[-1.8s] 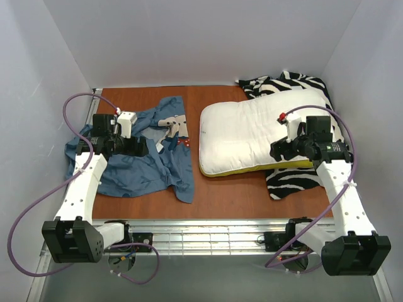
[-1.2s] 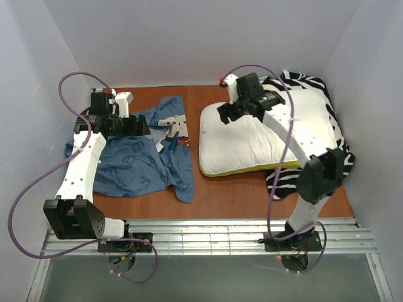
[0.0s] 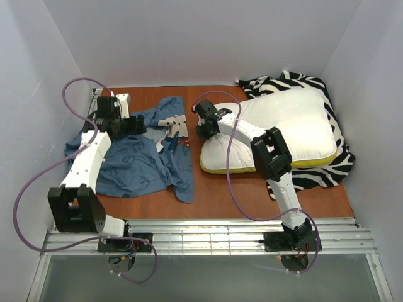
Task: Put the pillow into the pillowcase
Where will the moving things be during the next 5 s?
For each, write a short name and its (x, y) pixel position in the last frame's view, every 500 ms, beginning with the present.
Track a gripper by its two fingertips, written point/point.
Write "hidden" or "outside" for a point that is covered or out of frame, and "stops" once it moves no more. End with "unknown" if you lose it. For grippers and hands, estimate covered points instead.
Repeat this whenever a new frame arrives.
white pillow with yellow edge: (269, 132) (276, 133) (282, 134) (283, 134) (283, 133) (287, 132) (288, 131) (287, 132) (285, 133) (278, 135) (265, 136)
blue patterned pillowcase: (139, 154) (139, 153) (139, 153) (140, 153) (140, 152) (147, 151) (150, 150) (150, 150) (150, 150) (149, 147) (147, 147)
left gripper: (146, 131)/(142, 116) (163, 122)/(163, 111) (183, 113)/(186, 104) (207, 112)/(208, 101) (193, 147)/(197, 135) (212, 138)/(217, 128) (193, 127)/(197, 113) (186, 139)/(191, 129) (173, 146)/(179, 140) (164, 130)/(168, 125) (165, 142)/(169, 136)
right gripper: (199, 133)/(205, 138) (213, 134)/(218, 138) (225, 135)/(228, 138) (226, 135)/(229, 138) (228, 132)/(230, 135) (236, 129)/(238, 132) (236, 127)/(238, 130) (233, 130)/(235, 133) (231, 132)/(233, 135) (216, 140)/(219, 143) (204, 138)/(206, 141)

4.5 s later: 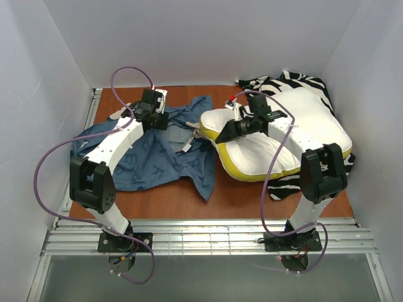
white pillow with yellow edge: (277, 135) (264, 137) (252, 138) (239, 140) (238, 140) stops
blue patterned pillowcase: (149, 147) (147, 147) (145, 147) (142, 147) (139, 146) (139, 146) (139, 146) (139, 146) (139, 149) (139, 152) (140, 154)
left gripper: (163, 129)/(167, 124) (165, 142)/(169, 137) (167, 156)/(171, 149) (169, 169)/(173, 162) (164, 189)/(170, 179) (173, 201)/(178, 190) (182, 192)/(187, 179) (184, 188)/(189, 178) (177, 199)/(180, 192) (170, 190)/(179, 181) (167, 169)/(174, 159)
right gripper: (215, 140)/(218, 143) (203, 138)/(206, 141) (191, 136)/(194, 139) (178, 133)/(181, 137) stops

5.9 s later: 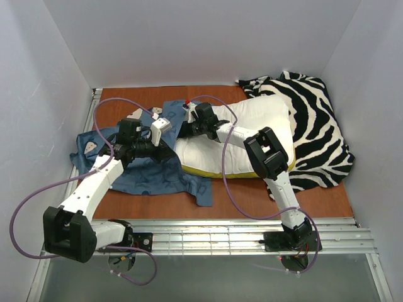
white pillow with yellow edge: (236, 140) (236, 144) (231, 150) (232, 150) (232, 150) (232, 154) (233, 152) (235, 145) (236, 135) stops
blue patterned pillowcase: (142, 154) (144, 161) (143, 169) (143, 169) (143, 169) (145, 173) (147, 170) (148, 160) (148, 141) stops
left gripper: (173, 158)/(175, 155) (180, 162)/(183, 159) (179, 151)/(182, 148) (177, 130)/(182, 123) (178, 128)/(183, 121) (186, 128)/(190, 123) (194, 123)/(197, 119) (195, 120)/(198, 116) (171, 146)/(177, 137) (175, 168)/(182, 158) (176, 164)/(184, 154)
right gripper: (178, 134)/(181, 138) (183, 140)/(186, 144) (184, 135)/(188, 140) (193, 123)/(197, 132) (196, 128)/(200, 133) (196, 131)/(199, 134) (198, 126)/(201, 129) (204, 115)/(207, 118) (209, 114)/(212, 119) (203, 143)/(206, 152) (203, 150)/(207, 154)

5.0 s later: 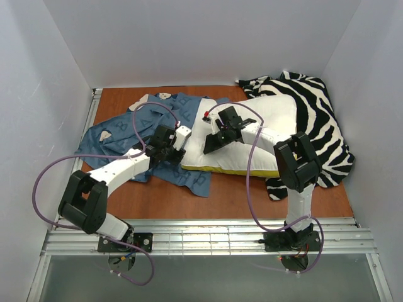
white pillow with yellow edge: (236, 135) (236, 136) (236, 136) (236, 136) (235, 136) (232, 137) (226, 140) (222, 143) (217, 147) (217, 154) (216, 161)
blue patterned pillowcase: (148, 141) (149, 143) (150, 144) (150, 145) (150, 145) (147, 145) (140, 144) (136, 145) (136, 146) (137, 159) (138, 172)
left gripper: (176, 164)/(184, 154) (188, 166)/(193, 159) (200, 167)/(203, 163) (190, 166)/(194, 161) (178, 164)/(183, 159) (165, 185)/(175, 175) (171, 207)/(181, 196) (188, 209)/(197, 199) (205, 209)/(212, 200) (194, 183)/(200, 176) (182, 158)/(188, 152)
right gripper: (203, 150)/(207, 154) (202, 146)/(205, 150) (201, 142)/(204, 146) (204, 152)/(210, 158) (209, 167)/(219, 176) (202, 168)/(210, 173) (199, 163)/(205, 167) (198, 163)/(203, 167) (191, 160)/(196, 165) (194, 156)/(201, 160) (197, 152)/(206, 155)

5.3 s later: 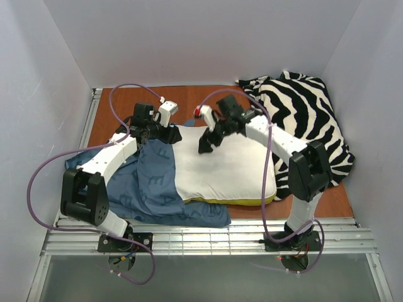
white pillow with yellow edge: (216, 165) (214, 169) (211, 172) (210, 174) (210, 174) (210, 175) (209, 176) stops
blue patterned pillowcase: (139, 180) (135, 182) (132, 183) (131, 184) (130, 184) (129, 184) (128, 183) (127, 183) (127, 182) (127, 182) (131, 178)
left gripper: (176, 142)/(181, 137) (176, 138)/(182, 132) (177, 134)/(183, 127) (180, 131)/(185, 124) (184, 129)/(189, 122) (187, 127)/(193, 120) (190, 124)/(195, 116) (193, 120)/(198, 111) (187, 131)/(192, 122) (178, 146)/(185, 138) (186, 154)/(192, 147)

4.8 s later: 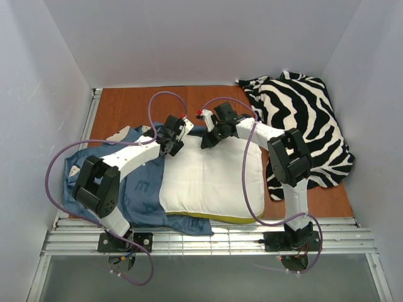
white pillow with yellow edge: (206, 176) (208, 175) (212, 164) (213, 161) (213, 161) (213, 162) (212, 162) (212, 160) (212, 158) (210, 155) (207, 151)
blue patterned pillowcase: (127, 181) (137, 173) (145, 163) (150, 158) (150, 157) (150, 157) (150, 155) (150, 151) (150, 146) (149, 143) (148, 141)
left gripper: (173, 155)/(181, 147) (205, 152)/(209, 148) (193, 135)/(198, 130) (169, 128)/(178, 118) (159, 145)/(168, 135) (155, 167)/(163, 156) (156, 178)/(164, 166) (163, 171)/(169, 163) (170, 165)/(175, 160) (168, 165)/(173, 160) (163, 166)/(169, 160)
right gripper: (201, 146)/(205, 148) (207, 139)/(211, 143) (212, 130)/(216, 133) (219, 125)/(228, 132) (209, 160)/(221, 167) (198, 188)/(211, 195) (195, 188)/(207, 194) (195, 180)/(204, 184) (195, 172)/(200, 175) (192, 167)/(197, 169) (189, 162)/(193, 165)

